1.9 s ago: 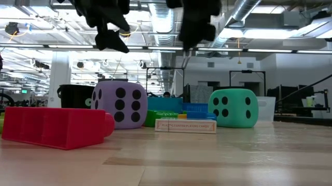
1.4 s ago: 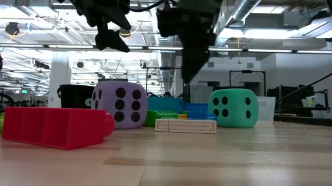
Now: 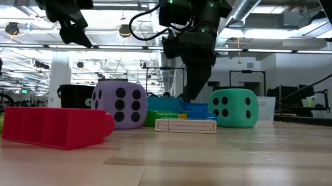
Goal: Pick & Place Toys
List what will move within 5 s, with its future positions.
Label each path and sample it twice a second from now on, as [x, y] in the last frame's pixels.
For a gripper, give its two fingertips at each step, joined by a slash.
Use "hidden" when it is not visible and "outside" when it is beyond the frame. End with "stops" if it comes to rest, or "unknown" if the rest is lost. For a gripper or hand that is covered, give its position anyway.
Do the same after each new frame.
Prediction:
blue toy block: [201, 118] [203, 119] [206, 119] [206, 111] [204, 89] [202, 68] [201, 57] [203, 54] [209, 62] [224, 82] [231, 89]
large mint green die: [233, 108] [236, 108] [238, 108] [240, 108] [242, 108] stops
robot's left gripper: [91, 47]/[88, 28] [92, 48]/[89, 29] [91, 48]/[90, 29] [91, 48]/[91, 29] [91, 48]/[91, 29] [91, 48]/[91, 29] [104, 36]/[105, 13] [120, 12]/outside [129, 34]/[137, 16] [134, 47]/[143, 31] [131, 50]/[141, 35]
robot's right gripper: [189, 96]/[191, 99] [196, 108]/[198, 111] [193, 111]/[194, 114] [203, 118]/[204, 119] [209, 116]/[211, 117] [199, 77]/[202, 81] [192, 32]/[198, 37] [187, 33]/[193, 37] [208, 59]/[214, 60] [220, 82]/[226, 83] [231, 90]/[237, 91]

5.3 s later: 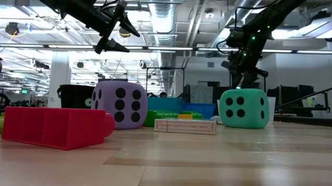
robot's left gripper: [130, 51]/[140, 36] [132, 50]/[141, 34] [136, 42]/[140, 22] [136, 39]/[138, 17] stops
robot's right gripper: [232, 91]/[239, 92] [222, 79]/[230, 83] [206, 40]/[213, 49] [194, 63]/[203, 73] [190, 71]/[198, 77] [184, 79]/[190, 84] [184, 88]/[195, 95] [186, 106]/[199, 112] [186, 112]/[199, 118] [187, 112]/[198, 115] [188, 113]/[197, 114]

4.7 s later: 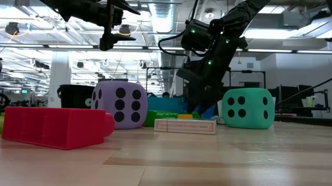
green toy block: [191, 117] [193, 117] [196, 117] [198, 117] [199, 117] [199, 117] [200, 117] [197, 117] [195, 117] [192, 117] [191, 117]
robot's right gripper: [188, 113]/[197, 115] [187, 113]/[198, 114] [188, 113]/[202, 116] [191, 115]/[207, 118] [190, 114]/[205, 118] [190, 114]/[205, 117] [187, 113]/[200, 116] [185, 119]/[199, 121] [192, 121]/[197, 122] [185, 106]/[187, 107] [186, 96]/[187, 97]

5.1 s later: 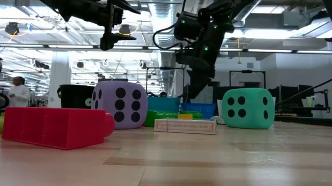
green toy block: [191, 117] [191, 117] [191, 117] [191, 117] [193, 117] [195, 117] [194, 101] [184, 75] [173, 53] [182, 53] [208, 31]
robot's left gripper: [136, 38]/[140, 14] [136, 38]/[140, 14] [136, 38]/[140, 14] [136, 38]/[140, 14] [136, 38]/[140, 14] [136, 38]/[140, 14] [136, 38]/[140, 14] [136, 38]/[140, 14] [133, 27]/[132, 5] [114, 23]/[117, 7] [118, 33]/[121, 18]
robot's right gripper: [190, 98]/[191, 98] [190, 99]/[189, 98] [189, 99]/[187, 98] [187, 99]/[185, 98] [192, 117]/[189, 115] [195, 117]/[194, 117] [195, 104]/[195, 104] [180, 68]/[181, 70] [175, 52]/[177, 54] [181, 50]/[183, 52] [207, 29]/[209, 30]

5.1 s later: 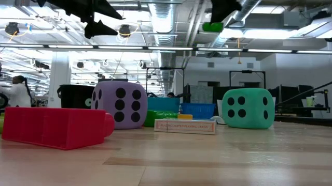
green toy block: [213, 27] [241, 48] [247, 76] [239, 82] hidden hidden hidden hidden [234, 113] stops
large mint green die: [248, 108] [248, 108] [248, 108] [248, 108] [248, 108] [248, 108] [256, 108] [275, 108] [286, 108] stops
robot's left gripper: [118, 34]/[122, 19] [122, 29]/[125, 14] stops
robot's right gripper: [212, 26]/[214, 27] [238, 46]/[242, 46] [245, 74]/[250, 74] [236, 76]/[242, 76] [226, 76]/[239, 77] [213, 64]/[225, 70] [207, 94]/[220, 97] [240, 103]/[254, 108] [219, 98]/[233, 100] [212, 114]/[227, 114] [205, 114]/[221, 115]

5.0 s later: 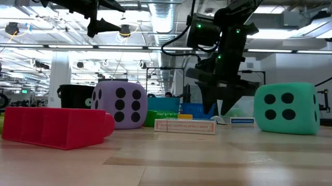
robot's right gripper: [205, 114]/[221, 115] [205, 114]/[221, 115] [205, 113]/[219, 114] [200, 113]/[214, 114] [202, 117]/[216, 118] [203, 117]/[217, 118] [203, 117]/[216, 117] [203, 117]/[215, 117] [202, 117]/[214, 117] [205, 118]/[216, 117] [211, 120]/[213, 119]

